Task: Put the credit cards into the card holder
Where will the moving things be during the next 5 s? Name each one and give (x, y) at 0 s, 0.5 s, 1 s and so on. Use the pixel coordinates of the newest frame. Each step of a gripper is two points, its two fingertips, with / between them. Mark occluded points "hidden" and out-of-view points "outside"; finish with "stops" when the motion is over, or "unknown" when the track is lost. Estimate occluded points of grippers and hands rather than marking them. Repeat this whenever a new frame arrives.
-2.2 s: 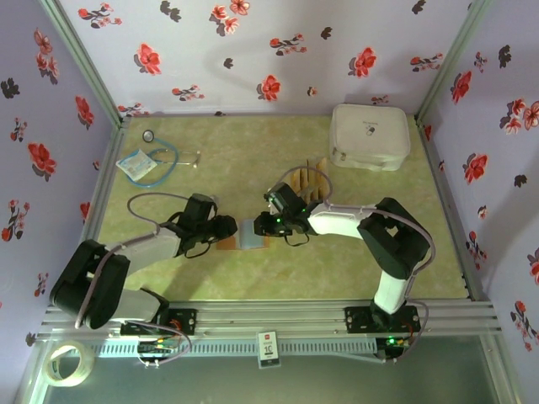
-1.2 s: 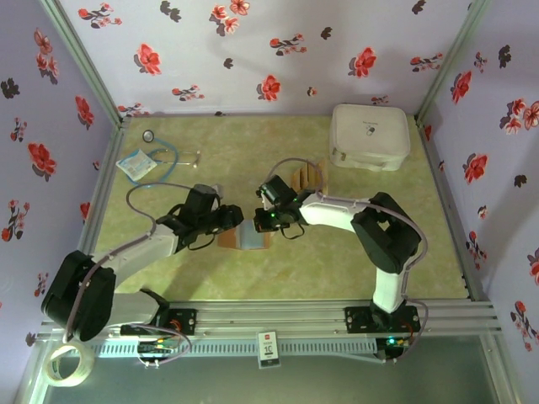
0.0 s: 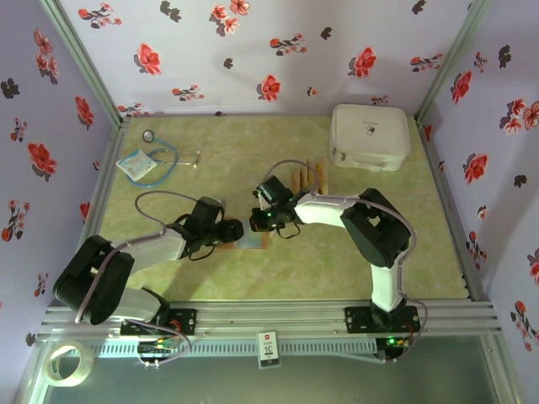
robot's left gripper: (229, 233)/(241, 229) (230, 231)/(242, 229) (232, 229)/(242, 228) (232, 230)/(241, 229) (232, 230)/(241, 229) (224, 228)/(239, 226) (204, 214)/(224, 207) (194, 216)/(220, 206) (198, 225)/(225, 217) (196, 236)/(222, 228) (197, 237)/(224, 229)
robot's right gripper: (253, 227)/(253, 227) (253, 227)/(253, 227) (252, 227)/(253, 227) (252, 220)/(260, 220) (250, 222)/(258, 223) (245, 219)/(252, 221) (229, 214)/(236, 216) (220, 220)/(229, 222) (236, 220)/(246, 222) (253, 230)/(263, 231) (258, 228)/(268, 229)

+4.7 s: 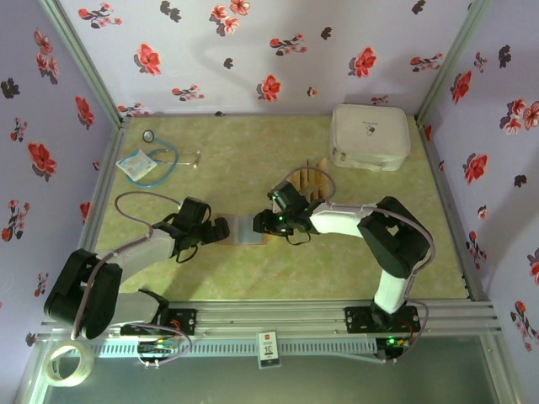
robot's left gripper: (196, 237)/(223, 229) (197, 236)/(224, 229) (200, 227)/(227, 219) stops
robot's right gripper: (256, 228)/(266, 229) (260, 224)/(270, 225) (295, 244)/(306, 244) (297, 224)/(308, 224) (299, 215)/(309, 215) (297, 187)/(306, 187) (294, 193)/(302, 192) (296, 196)/(304, 193) (297, 199)/(305, 196) (296, 199)/(302, 197) (297, 199)/(300, 198)

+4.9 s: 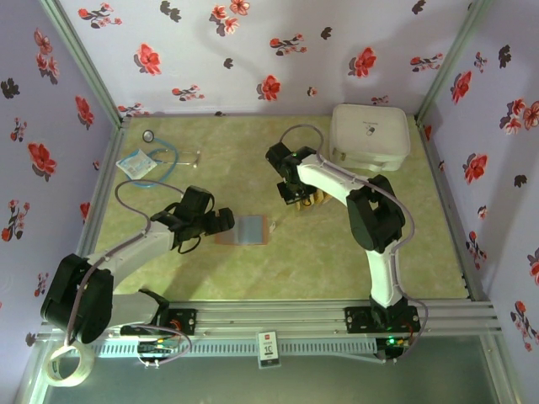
gold credit card: (298, 197) (299, 195) (289, 183) (262, 199) (242, 213) (247, 225) (251, 226) (251, 226) (251, 224) stops
robot's left gripper: (201, 226)/(228, 219) (201, 226)/(228, 219) (200, 226)/(228, 220) (193, 227)/(222, 221) (190, 229)/(219, 223) (189, 231)/(218, 225) (190, 231)/(219, 225) (195, 230)/(224, 226) (194, 240)/(223, 234) stops
robot's right gripper: (297, 199)/(300, 198) (298, 198)/(298, 198) (290, 183)/(290, 183) (255, 206)/(255, 206) (245, 213)/(245, 213) (251, 225)/(251, 225) (256, 225)/(256, 225) (256, 226)/(256, 226) (256, 225)/(256, 225) (255, 220)/(255, 220) (253, 222)/(253, 222)

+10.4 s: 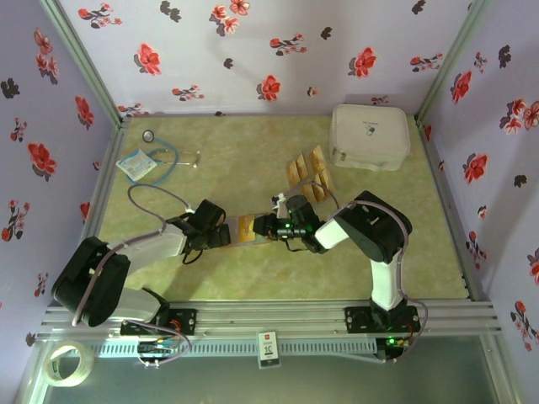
brown card holder with clear sleeves: (245, 230) (245, 230) (245, 230) (246, 230) (249, 230) (252, 230) (256, 230) stops
robot's right gripper: (251, 227)/(254, 229) (253, 229)/(254, 229) (250, 227)/(254, 229) (247, 226)/(255, 229) (244, 229)/(257, 230) (250, 227)/(267, 226) (270, 221)/(270, 221) (273, 226)/(273, 226) (269, 227)/(269, 227) (262, 228)/(262, 228) (271, 221)/(271, 221)

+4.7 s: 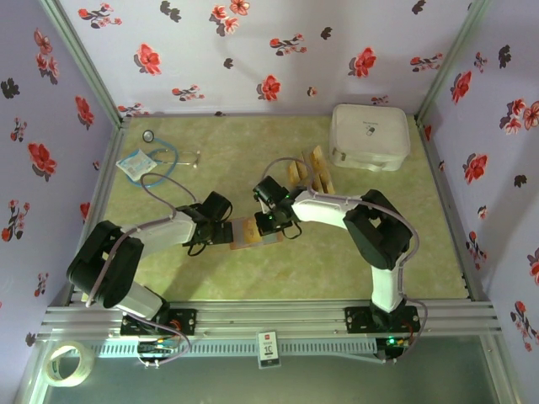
gold credit card: (252, 231) (253, 231) (252, 231) (249, 232) (245, 232) (243, 233) stops
robot's right gripper: (264, 229)/(264, 229) (270, 221)/(270, 221) (265, 227)/(265, 227) (257, 230)/(257, 230) (253, 230)/(253, 230) (248, 229)/(248, 229) (251, 228)/(251, 228) (252, 228)/(252, 228) (251, 231)/(251, 231) (247, 231)/(247, 231) (257, 209)/(266, 208)

